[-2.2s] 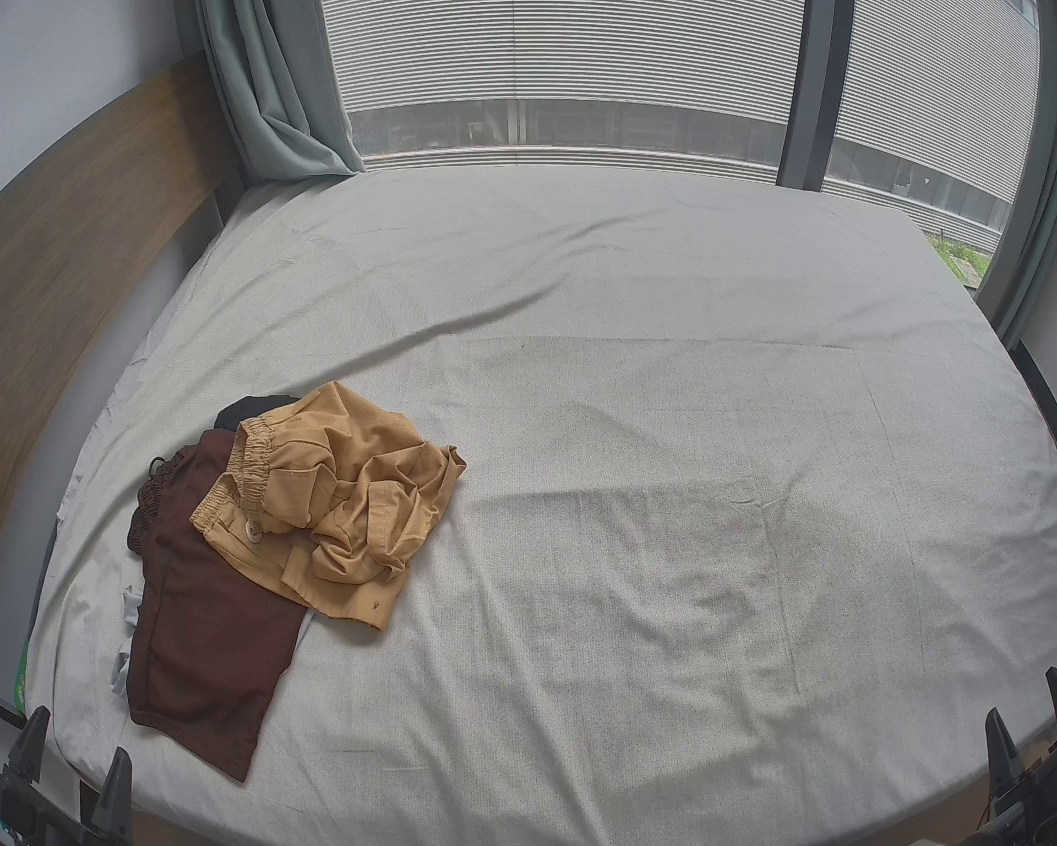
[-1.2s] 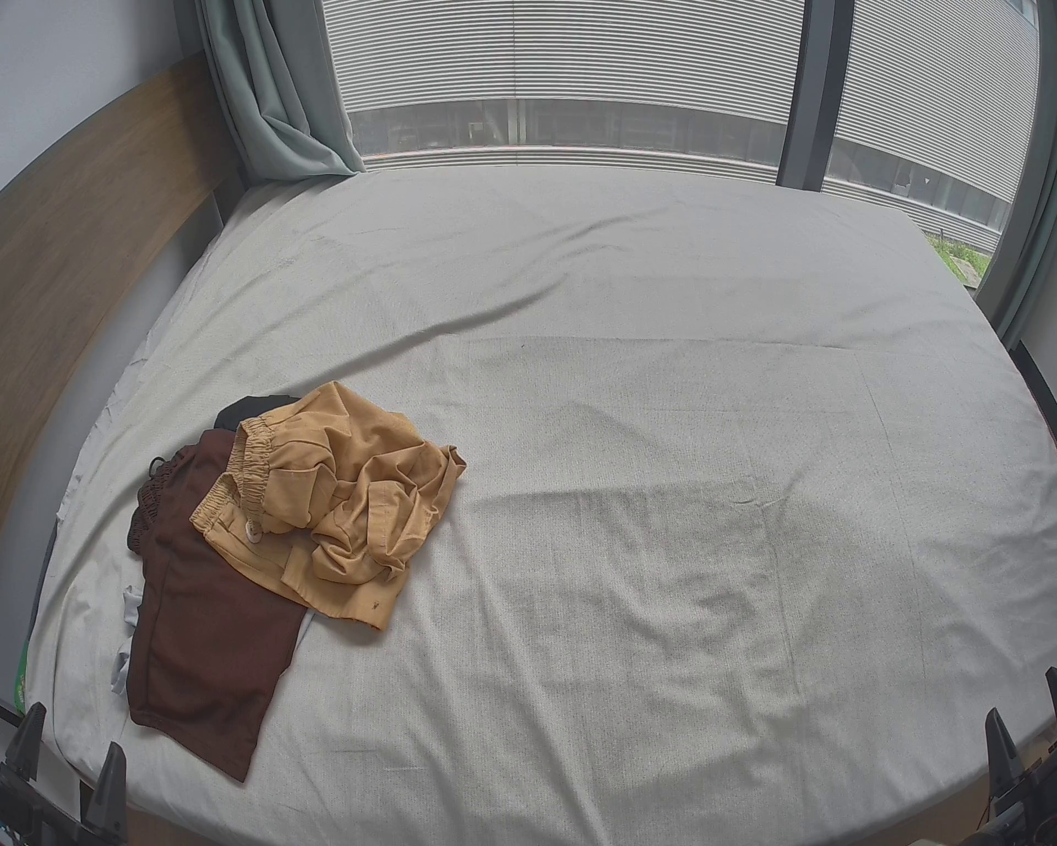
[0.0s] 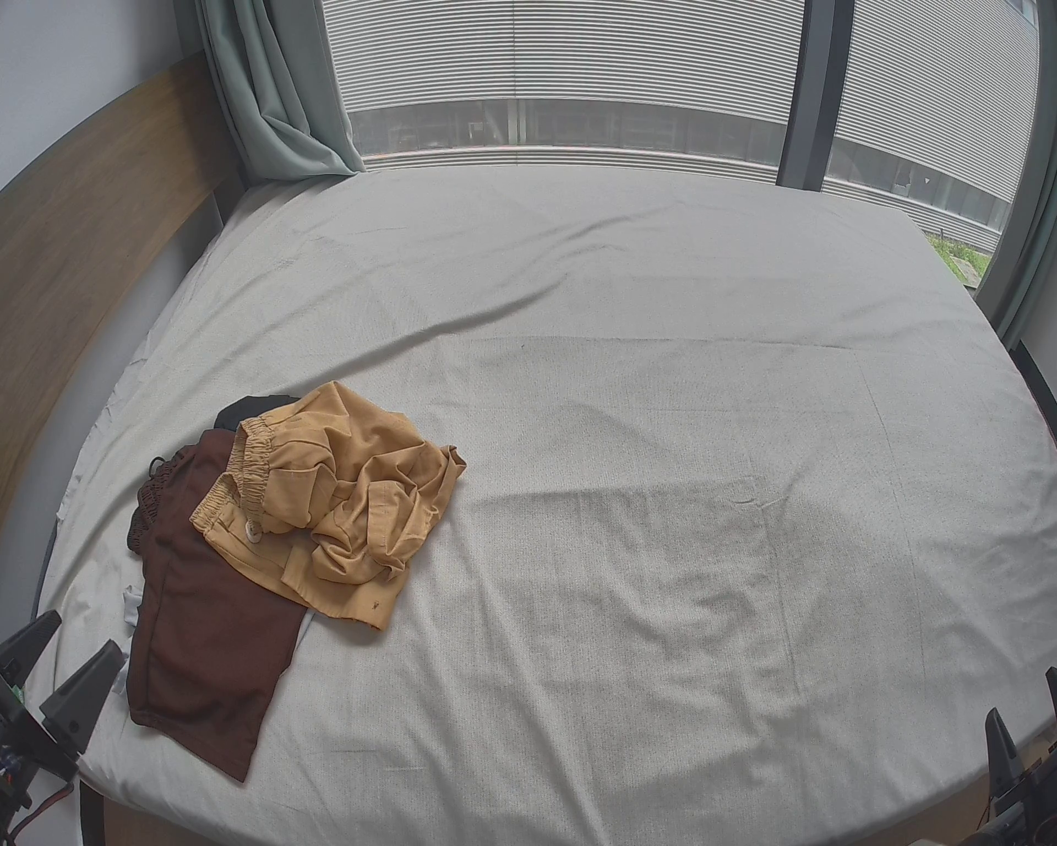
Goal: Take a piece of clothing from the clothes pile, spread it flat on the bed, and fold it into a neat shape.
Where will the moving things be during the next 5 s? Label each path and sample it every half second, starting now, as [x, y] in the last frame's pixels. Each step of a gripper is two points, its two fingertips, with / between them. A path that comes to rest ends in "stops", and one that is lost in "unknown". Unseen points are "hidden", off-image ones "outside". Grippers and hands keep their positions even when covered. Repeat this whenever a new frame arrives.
robot's left gripper: [60, 616]/[115, 648] [112, 593]/[166, 628] [157, 553]/[207, 571] [164, 520]/[212, 523] [187, 506]/[234, 503] [204, 480]/[252, 474] [225, 468]/[272, 460] [245, 459]/[291, 451] [271, 460]/[317, 456] [294, 462]/[309, 461] [300, 465]/[303, 465]

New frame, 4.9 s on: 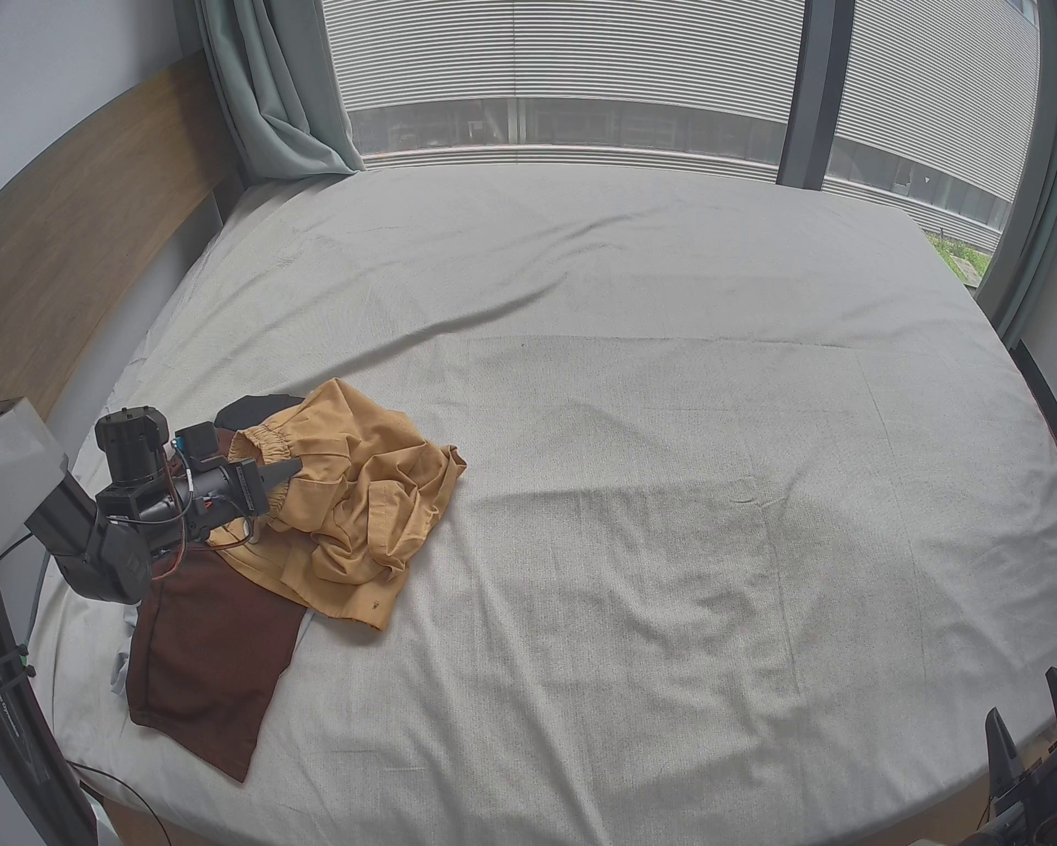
tan drawstring shorts: [335, 502] [340, 504] [348, 504] [355, 504] [371, 501] [404, 497] [461, 501] [516, 518] [570, 537] [635, 551] [701, 565]
robot's left gripper: [299, 466]/[302, 466] [304, 462]/[307, 462] [318, 466]/[320, 466] [329, 447]/[331, 445] [355, 384]/[357, 381] [408, 339]/[410, 335] [489, 328]/[491, 323] [584, 348]/[588, 344] [682, 371]/[686, 367] [773, 402]/[777, 399] [864, 373]/[868, 369]

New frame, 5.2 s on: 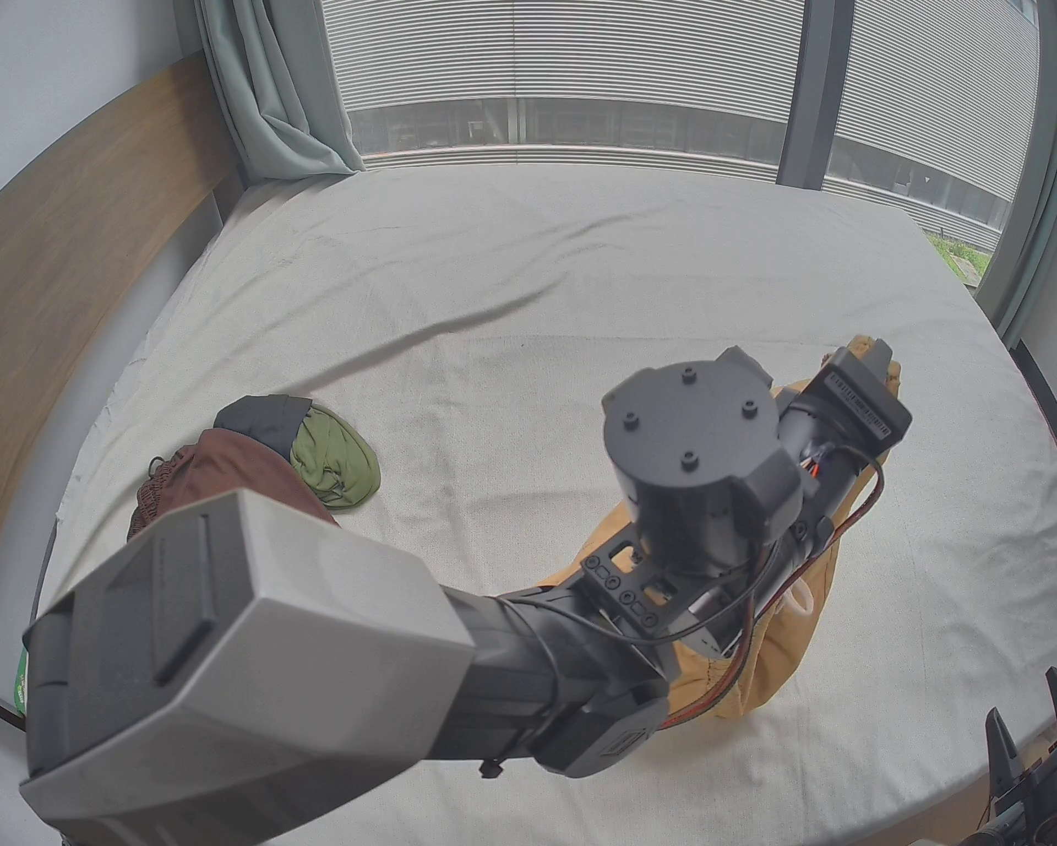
tan drawstring shorts: [727, 570] [727, 544] [692, 541] [620, 569] [587, 588] [574, 587] [557, 581] [545, 586] stops
robot's left gripper: [880, 349]/[884, 345] [883, 218]/[886, 212] [716, 332]/[719, 327] [567, 382]/[570, 379] [519, 446]/[522, 445] [470, 444]/[473, 443] [405, 435]/[408, 434] [362, 450]/[365, 449] [367, 465]/[369, 464] stops
robot's right gripper: [994, 709]/[1050, 670] [994, 709]/[1050, 670] [994, 709]/[1050, 670] [994, 709]/[1050, 670] [994, 709]/[1050, 670] [994, 709]/[1050, 670] [994, 710]/[1050, 669] [993, 710]/[1050, 669] [993, 710]/[1049, 670] [1034, 669]/outside [1014, 612]/[1055, 575]

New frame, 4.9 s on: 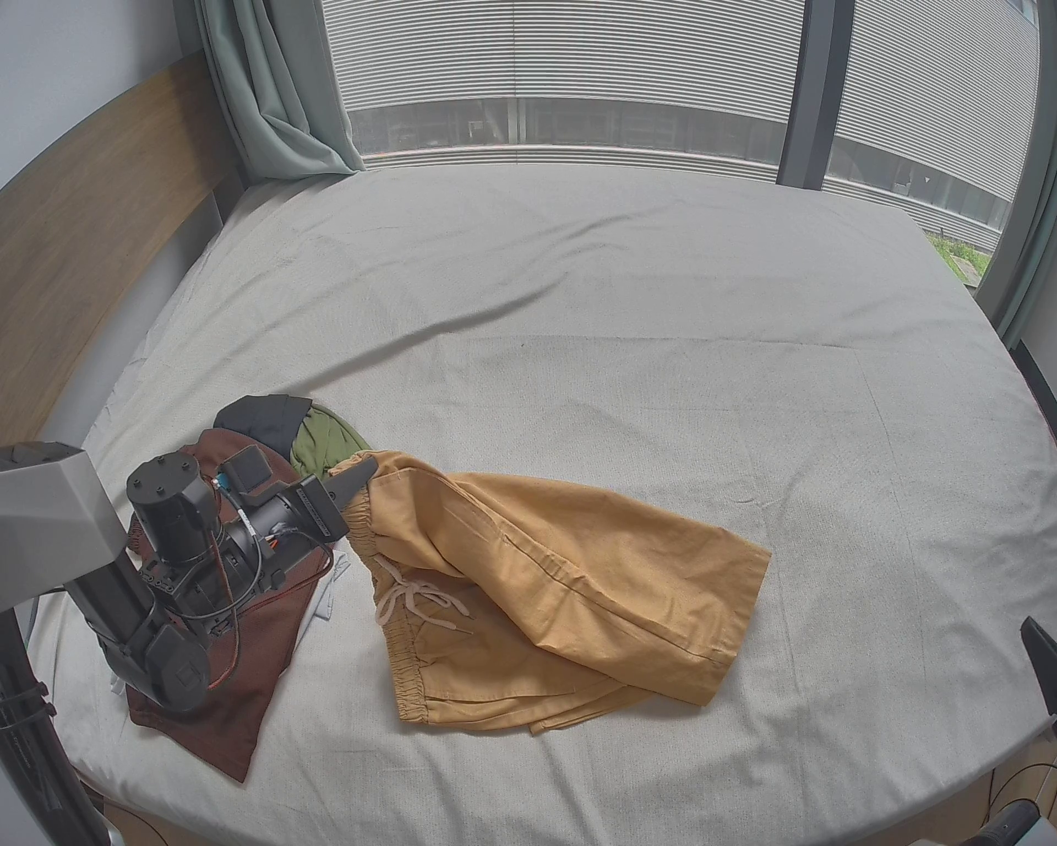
robot's left gripper: [372, 467]/[374, 466] [374, 471]/[377, 470] [374, 473]/[377, 472] [376, 476]/[379, 475] [383, 481]/[386, 481] [381, 486]/[384, 485] stops
robot's right gripper: [1028, 618]/outside [955, 627]/[997, 589] [899, 644]/[932, 603] [830, 615]/[861, 589] [786, 636]/[821, 618] [748, 652]/[785, 631] [720, 665]/[758, 648] [695, 682]/[733, 670] [677, 674]/[715, 661] [676, 660]/[707, 647] [699, 635]/[701, 634]

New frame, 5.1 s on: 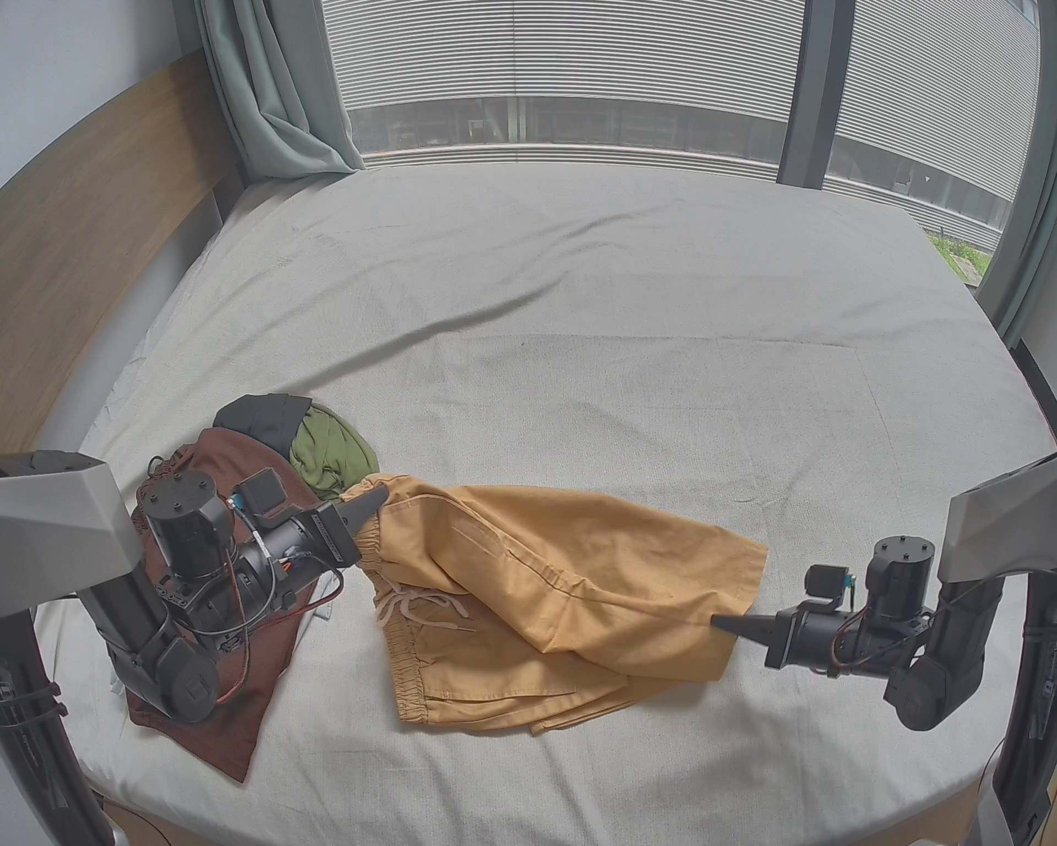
tan drawstring shorts: [543, 598] [549, 596] [550, 597] [550, 598] [550, 598] [551, 598] [551, 595] [548, 584] [547, 568] [547, 558] [547, 555]
robot's left gripper: [383, 495]/[386, 494] [386, 505]/[388, 504] [387, 508]/[390, 507] [387, 508]/[390, 507] [387, 507]/[390, 506] [387, 506]/[390, 505] [387, 502]/[390, 501] [369, 458]/[371, 457] [357, 427]/[360, 426] [357, 416]/[359, 415] [357, 417]/[360, 416]
robot's right gripper: [714, 616]/[716, 615] [781, 525]/[782, 526] [759, 548]/[762, 550] [718, 570]/[749, 574] [702, 571]/[736, 573] [719, 571]/[720, 571] [727, 551]/[728, 551] [744, 516]/[746, 516] [760, 487]/[762, 487] [770, 469]/[771, 469] [775, 463]/[776, 463]

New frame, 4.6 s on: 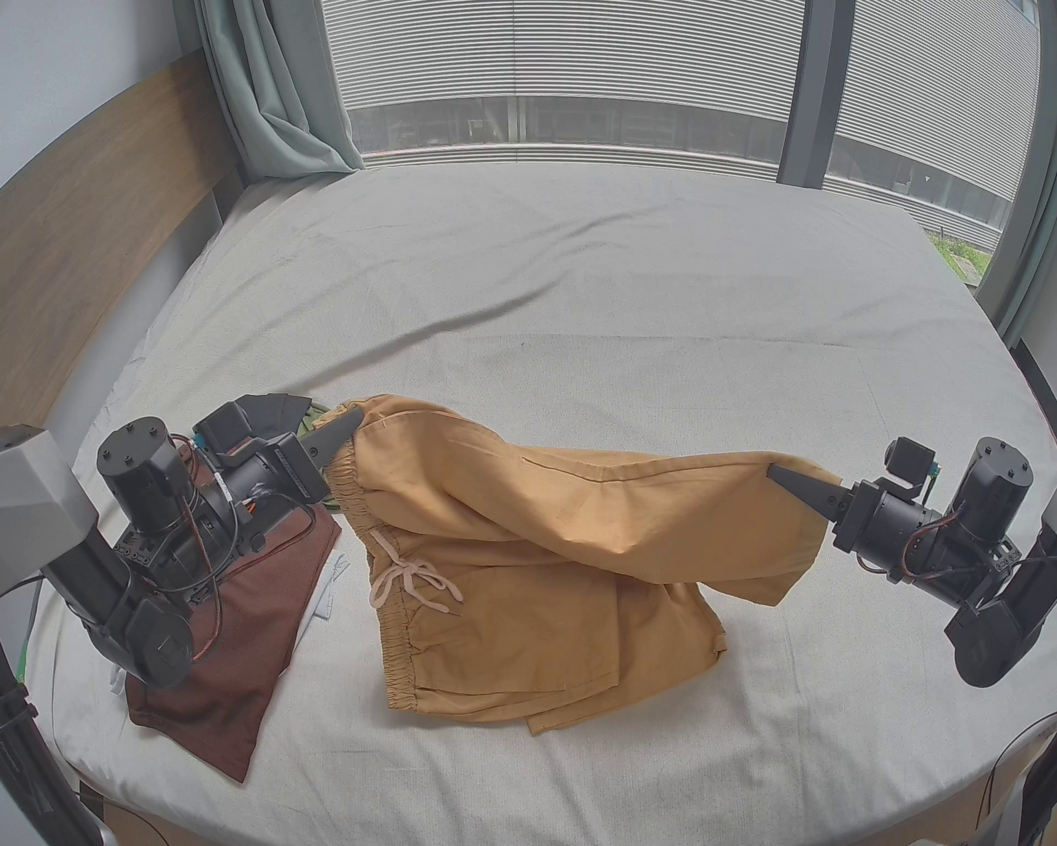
tan drawstring shorts: [547, 557] [547, 555] [550, 552] [554, 548] [558, 535] [558, 530] [558, 530] [556, 529] [552, 520] [550, 513] [547, 511]
robot's left gripper: [358, 417]/[360, 416] [355, 417]/[357, 416] [348, 424]/[350, 425] [344, 430]/[346, 431] [340, 427]/[342, 428] [333, 425]/[336, 425] [334, 426]/[337, 426] [337, 424]/[340, 424] [336, 411]/[338, 410] [341, 400]/[344, 399] [346, 396]/[349, 396]
robot's right gripper: [771, 468]/[772, 468] [775, 463]/[776, 463] [784, 452]/[785, 453] [795, 439]/[796, 439] [812, 422]/[813, 423] [825, 411]/[826, 412] [824, 412]/[824, 413] [821, 407]/[822, 408] [807, 392]/[808, 393] [793, 375]/[794, 376] [774, 367]/[775, 368]

